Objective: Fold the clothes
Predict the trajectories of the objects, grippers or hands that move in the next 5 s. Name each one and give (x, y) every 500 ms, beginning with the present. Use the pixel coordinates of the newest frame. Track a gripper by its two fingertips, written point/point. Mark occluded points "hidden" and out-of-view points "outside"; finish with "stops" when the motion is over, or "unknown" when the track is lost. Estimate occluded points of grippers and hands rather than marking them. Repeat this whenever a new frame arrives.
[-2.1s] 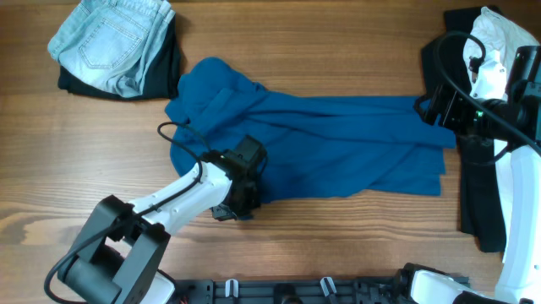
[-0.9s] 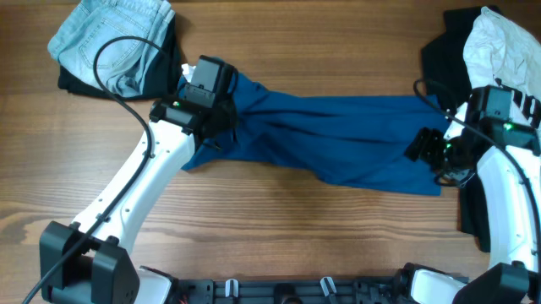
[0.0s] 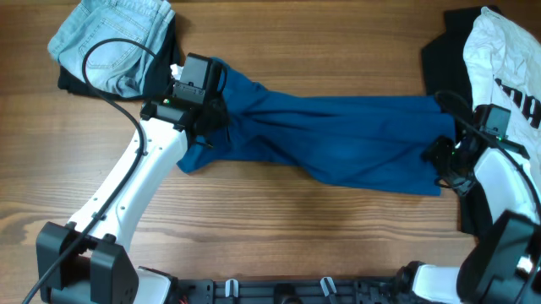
blue shirt: (311, 133) (311, 133) (311, 133) (313, 130) (313, 128) (307, 126) (304, 125) (303, 125) (300, 125) (301, 125) (289, 123)
robot's left gripper: (209, 114)/(209, 114) (209, 115)/(209, 115) (209, 116)/(209, 115) (197, 100)/(197, 100) (194, 114)/(194, 114) (201, 91)/(201, 91) (200, 99)/(200, 99) (179, 117)/(216, 103) (169, 131)/(209, 117) (149, 132)/(188, 114) (129, 136)/(166, 113)
robot's right gripper: (426, 157)/(450, 179) (426, 162)/(441, 178) (439, 171)/(439, 171) (458, 156)/(458, 157) (472, 162)/(472, 162) (465, 131)/(465, 131) (456, 111)/(456, 111) (432, 126)/(458, 143) (414, 135)/(434, 147) (440, 126)/(441, 127) (385, 103)/(386, 103)

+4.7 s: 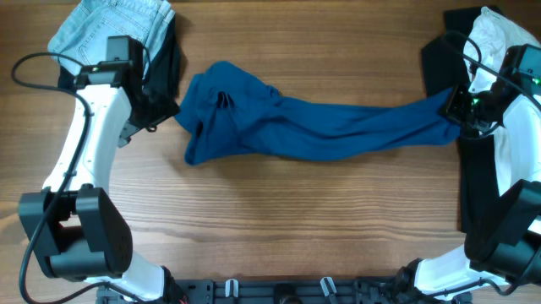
blue shirt: (303, 124) (280, 122) (271, 121) (272, 121) (273, 121) (263, 125) (264, 131) (278, 135) (285, 139) stops
robot's left gripper: (132, 136)/(169, 115) (129, 136)/(166, 113) (132, 135)/(169, 113) (174, 126)/(207, 121) (190, 104)/(217, 107) (202, 122)/(202, 122) (179, 112)/(180, 112) (276, 106)/(277, 106) (310, 114)/(310, 114) (323, 119)/(359, 133) (224, 81)/(271, 81)
robot's right gripper: (442, 109)/(443, 110) (339, 105)/(340, 105) (274, 110)/(306, 102) (301, 98)/(337, 93) (304, 100)/(340, 95) (306, 100)/(339, 96) (310, 114)/(310, 113) (300, 129)/(300, 129) (396, 45)/(396, 45) (401, 43)/(406, 45) (335, 94)/(353, 95)

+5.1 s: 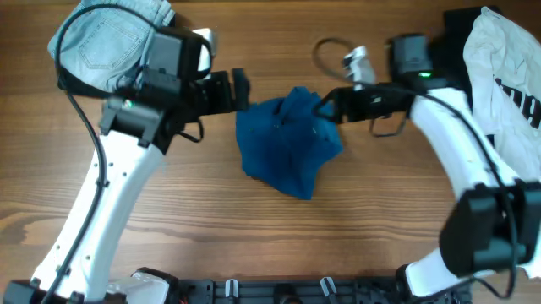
blue shirt: (287, 140) (287, 140) (287, 140) (287, 141) (288, 140) (291, 139) (286, 138) (247, 129) (222, 121) (217, 115) (214, 107)
robot's left gripper: (202, 90)/(248, 85) (169, 92)/(213, 80) (169, 97)/(213, 85) (170, 101)/(213, 90) (171, 102)/(213, 90) (243, 119)/(281, 121) (276, 168)/(277, 168) (183, 136)/(202, 137) (229, 111)/(254, 117) (238, 123)/(263, 133) (242, 128)/(243, 129)
robot's right gripper: (313, 110)/(333, 107) (299, 122)/(304, 119) (341, 116)/(342, 116) (297, 122)/(309, 118) (288, 124)/(305, 124) (350, 30)/(379, 33) (380, 31)/(405, 40) (380, 39)/(407, 48) (380, 41)/(407, 48) (378, 47)/(407, 53) (379, 48)/(408, 54)

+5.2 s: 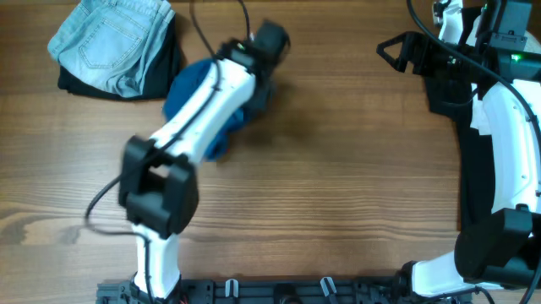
blue shirt: (213, 103) (131, 13) (37, 23) (51, 29) (91, 34) (108, 34) stops
robot's left gripper: (240, 91)/(241, 92) outside outside outside (156, 40)/(181, 46) outside (110, 20)/(147, 11) outside outside stops
robot's right gripper: (379, 49)/(408, 54) (379, 49)/(408, 54) (380, 55)/(410, 61) (381, 54)/(412, 60) (382, 53)/(413, 60) (381, 54)/(412, 60) (377, 56)/(409, 62) (397, 30)/(440, 29) (421, 97)/(485, 72) (416, 85)/(485, 50) (353, 163)/(400, 139)

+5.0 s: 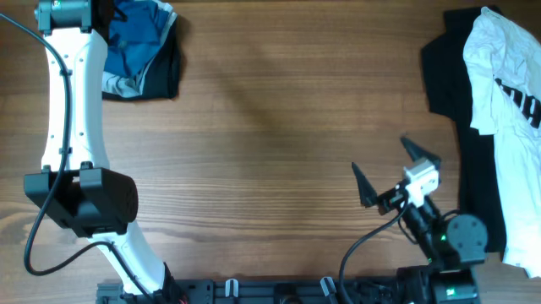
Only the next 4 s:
robot's left gripper: outside outside outside outside (83, 46)/(151, 40) (121, 145)/(166, 138) (115, 151)/(160, 146) (134, 164)/(175, 158) (135, 165)/(175, 158)
robot's right gripper: (353, 163)/(400, 139) (348, 175)/(391, 153) stops

